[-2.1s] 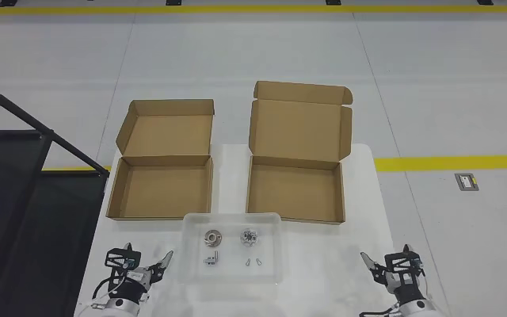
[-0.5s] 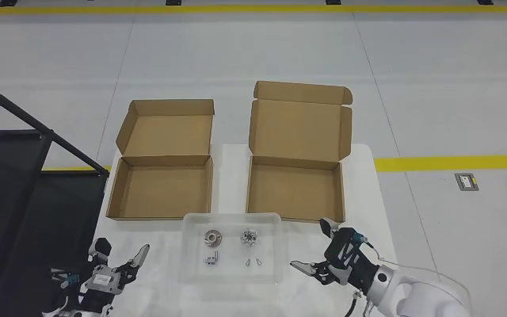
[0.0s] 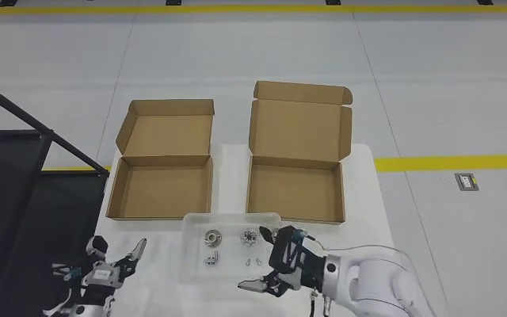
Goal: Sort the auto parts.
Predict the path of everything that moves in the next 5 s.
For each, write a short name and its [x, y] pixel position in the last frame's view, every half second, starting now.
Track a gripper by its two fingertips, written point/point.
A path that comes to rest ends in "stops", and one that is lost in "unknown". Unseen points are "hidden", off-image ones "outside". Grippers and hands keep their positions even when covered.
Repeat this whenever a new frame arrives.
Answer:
silver gear hub: [249, 237] hidden hidden hidden hidden [249, 237] [231, 242] [256, 201] [265, 180] [268, 167] [269, 169]
left gripper: [95, 238]/[146, 239] [82, 241]/[135, 239] [84, 239]/[137, 236] [81, 240]/[135, 236] [79, 241]/[133, 235] [78, 241]/[132, 235] [78, 241]/[132, 235] [78, 241]/[132, 235] [78, 241]/[132, 235] [84, 241]/[137, 237] [89, 241]/[142, 238]
right gripper: [238, 285]/[260, 227] [223, 272]/[240, 227] [223, 276]/[239, 232] [229, 267]/[247, 228] [235, 258]/[255, 224] [243, 246]/[253, 230] [226, 250]/[235, 235] [251, 210]/[261, 193] [259, 189]/[271, 172] [262, 174]/[274, 159] [264, 175]/[275, 162]

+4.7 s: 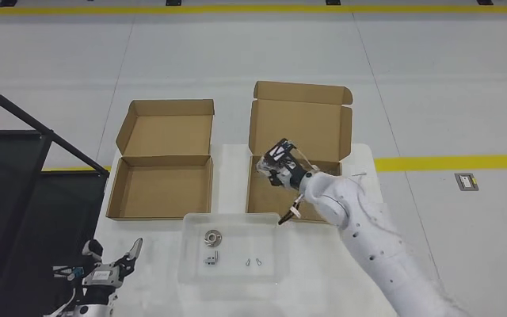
silver gear hub: [266, 166] [271, 171] [276, 176] hidden [276, 176] stops
right gripper: [261, 172]/[272, 158] [266, 177]/[277, 165] [269, 181]/[281, 169] [254, 185]/[275, 160] [245, 209]/[262, 171] [242, 239]/[248, 194] [245, 265]/[238, 223] [247, 269]/[239, 227] [250, 268]/[242, 239] [249, 267]/[246, 252] [249, 265]/[247, 258]

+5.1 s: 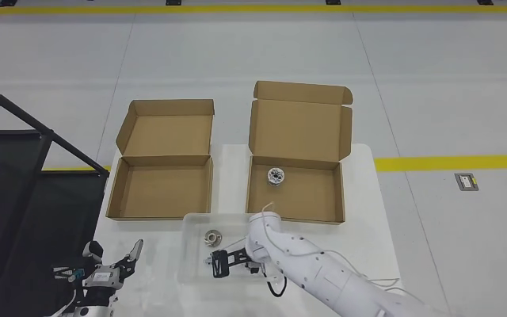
right gripper: [249, 265]/[247, 259] [249, 264]/[247, 260] [243, 246]/[242, 241] [249, 230]/[249, 225] [265, 215]/[266, 211] [281, 201]/[282, 197] [288, 194]/[290, 190] [289, 193]/[292, 189] [288, 193]/[294, 185] [283, 202]/[289, 191] [272, 225]/[274, 209]

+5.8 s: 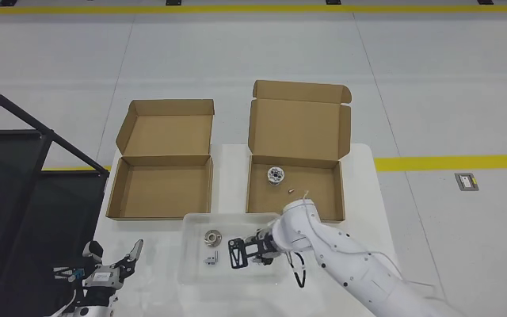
right gripper: [254, 262]/[250, 239] [256, 263]/[253, 246] [258, 265]/[255, 252] [259, 265]/[257, 257] [259, 264]/[257, 259] [259, 262]/[257, 258] [249, 250]/[248, 246] [266, 218]/[267, 214] [291, 194]/[293, 190] [299, 190]/[301, 187] [301, 191]/[303, 187]

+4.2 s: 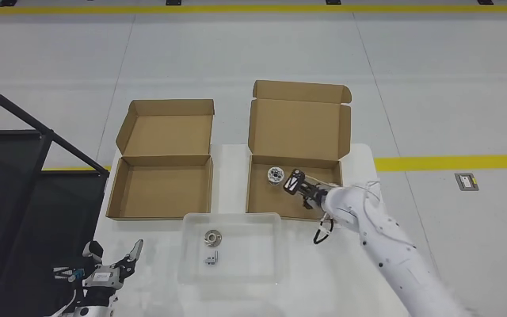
left gripper: [89, 242]/[142, 239] [89, 242]/[142, 239] [89, 242]/[142, 239] [89, 242]/[142, 239] [89, 242]/[142, 239] [90, 241]/[143, 240] [105, 238]/[153, 245] [148, 230]/[181, 264] [168, 228]/[193, 272] [184, 226]/[199, 270] [195, 225]/[203, 268]
right gripper: [298, 190]/[300, 186] [300, 191]/[302, 187] [301, 191]/[304, 186] [296, 190]/[306, 175] [283, 204]/[293, 178] [269, 224]/[279, 187] [262, 235]/[272, 188] [242, 264]/[246, 208] [234, 275]/[235, 216] [238, 289]/[233, 230] [240, 299]/[232, 240]

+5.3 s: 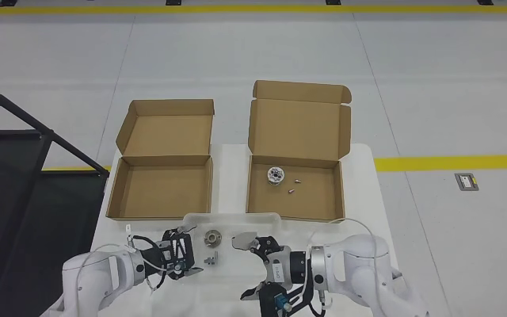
round metal impeller: [212, 238] [212, 238] [212, 238] hidden hidden hidden hidden hidden hidden hidden [166, 201]
left gripper: [196, 226]/[204, 269] [206, 226]/[208, 268] [218, 228]/[214, 264] [215, 229]/[212, 259] [215, 230]/[210, 251] [215, 232]/[210, 245] [215, 232]/[211, 243] [214, 232]/[210, 243] [201, 222]/[199, 234] [185, 209]/[186, 221] [170, 197]/[172, 209]

